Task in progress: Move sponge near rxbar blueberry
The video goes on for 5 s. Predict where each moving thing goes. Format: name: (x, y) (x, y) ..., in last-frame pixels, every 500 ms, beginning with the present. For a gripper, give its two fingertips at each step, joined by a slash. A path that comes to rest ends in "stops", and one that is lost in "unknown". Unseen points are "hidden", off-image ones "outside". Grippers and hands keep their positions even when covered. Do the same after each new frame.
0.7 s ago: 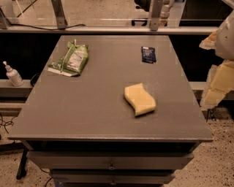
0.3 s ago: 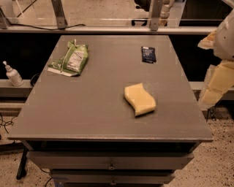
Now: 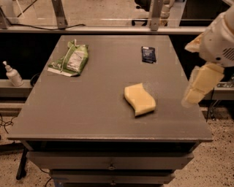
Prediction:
yellow sponge: (140, 100) (140, 100) (140, 100) (140, 100) (140, 100) (140, 97) (151, 89) (169, 77) (190, 59) (189, 57) (188, 50)
robot gripper: (185, 105)/(185, 48) (164, 108)/(169, 59) (152, 112)/(159, 69) (145, 117)/(152, 79) (141, 118)/(148, 85) (140, 115)/(146, 91) (155, 104)/(159, 90) (175, 92)/(178, 79) (196, 74)/(199, 61) (195, 72)/(198, 58) (192, 63)/(195, 51)

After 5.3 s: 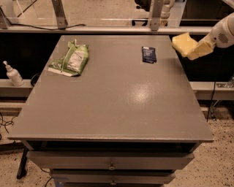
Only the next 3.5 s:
yellow sponge: (186, 45) (178, 47) (173, 48) (170, 48) (167, 49) (167, 52) stops
robot gripper: (190, 58)/(192, 47) (182, 59)/(184, 48) (177, 59)/(179, 49) (174, 59)/(176, 49) (171, 60)/(173, 50) (165, 64)/(171, 46) (161, 68)/(172, 42) (174, 64)/(189, 37)

